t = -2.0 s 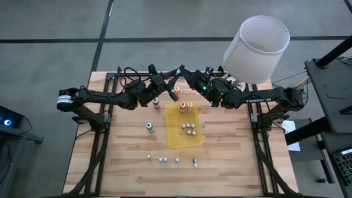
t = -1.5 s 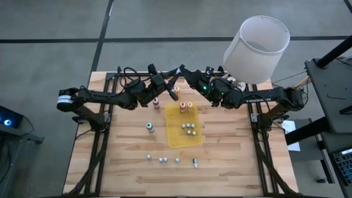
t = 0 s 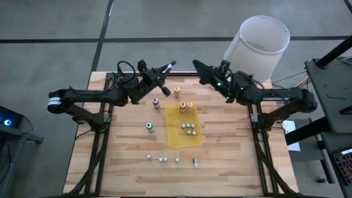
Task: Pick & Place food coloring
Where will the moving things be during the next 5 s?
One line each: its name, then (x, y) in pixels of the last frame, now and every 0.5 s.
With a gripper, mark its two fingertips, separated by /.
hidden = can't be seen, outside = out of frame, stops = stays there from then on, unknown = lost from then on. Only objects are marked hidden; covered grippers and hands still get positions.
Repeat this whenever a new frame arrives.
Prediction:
small dark food coloring bottle with white cap: (171, 65) (173, 79) (175, 93) (178, 107) (177, 116) (179, 127) hidden hidden hidden hidden hidden
robot's left gripper: (168, 65)/(169, 66) (173, 79)/(174, 80) (172, 93)/(172, 94) (176, 106)/(176, 107) (176, 116)/(176, 117) (179, 126)/(179, 127) (181, 126)/(181, 127) (180, 128)/(180, 129) stops
robot's right gripper: (193, 61)/(195, 61) (202, 70)/(205, 68) (206, 80)/(208, 78) (207, 88)/(208, 87) (210, 87)/(210, 87) (210, 89)/(210, 89) (211, 90)/(211, 90) (211, 91)/(211, 91) (215, 87)/(215, 87) (216, 87)/(216, 87) (225, 86)/(225, 86)

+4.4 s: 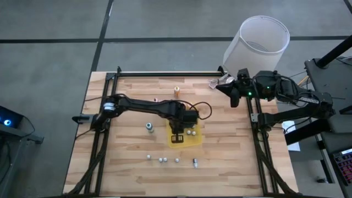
robot's right gripper: (216, 87)/(216, 87) (223, 87)/(223, 87) (230, 85)/(230, 85) stops

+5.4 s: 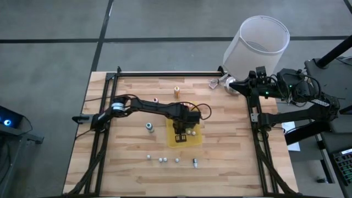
robot's left gripper: (182, 130)/(182, 131) (181, 130)/(181, 131) (178, 128)/(178, 129) (177, 124)/(177, 125) (177, 124)/(177, 125) (178, 123)/(179, 125) (178, 123)/(178, 125) (177, 123)/(177, 125) (180, 120)/(181, 122) (178, 119)/(179, 121) (175, 111)/(175, 114)

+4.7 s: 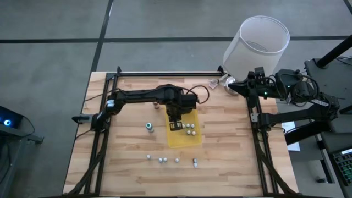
robot's left gripper: (177, 116)/(177, 118) (173, 105)/(174, 110) (170, 93)/(172, 100) (172, 85)/(172, 92) (173, 88)/(174, 95) (175, 81)/(177, 87) (177, 83)/(179, 88) (178, 85)/(180, 90) (177, 85)/(179, 91) (177, 87)/(178, 89) (178, 85)/(179, 87)

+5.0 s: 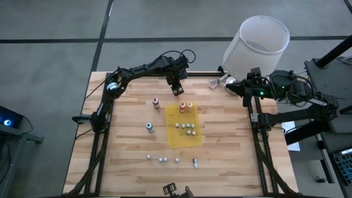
robot's left gripper: (178, 85)/(179, 87) (176, 82)/(177, 84) (176, 94)/(177, 97) (176, 100)/(177, 103) (176, 103)/(177, 106) (178, 102)/(179, 105) (179, 103)/(180, 106) (179, 103)/(180, 106) (179, 102)/(181, 107) (180, 98)/(182, 103) (184, 105)/(185, 110)
robot's right gripper: (226, 86)/(226, 86) (226, 86)/(226, 86) (226, 86)/(226, 86) (226, 87)/(226, 87) (226, 87)/(226, 87) (226, 87)/(226, 87) (226, 87)/(226, 87) (226, 87)/(226, 87) (226, 87)/(226, 87) (226, 87)/(226, 87) (224, 99)/(224, 99)

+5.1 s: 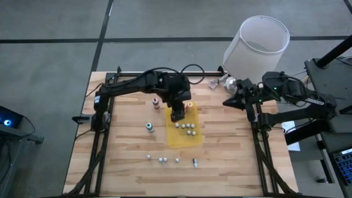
robot's left gripper: (184, 107)/(185, 113) (179, 122)/(179, 123) (170, 135)/(170, 135) (165, 128)/(165, 128) (160, 118)/(160, 118) stops
robot's right gripper: (223, 103)/(223, 103) (215, 125)/(215, 125) (211, 146)/(211, 146) (204, 155)/(203, 153) (207, 157)/(201, 150) (203, 159)/(196, 154) (202, 159)/(194, 157) (202, 159)/(194, 158) (200, 160)/(192, 159) stops

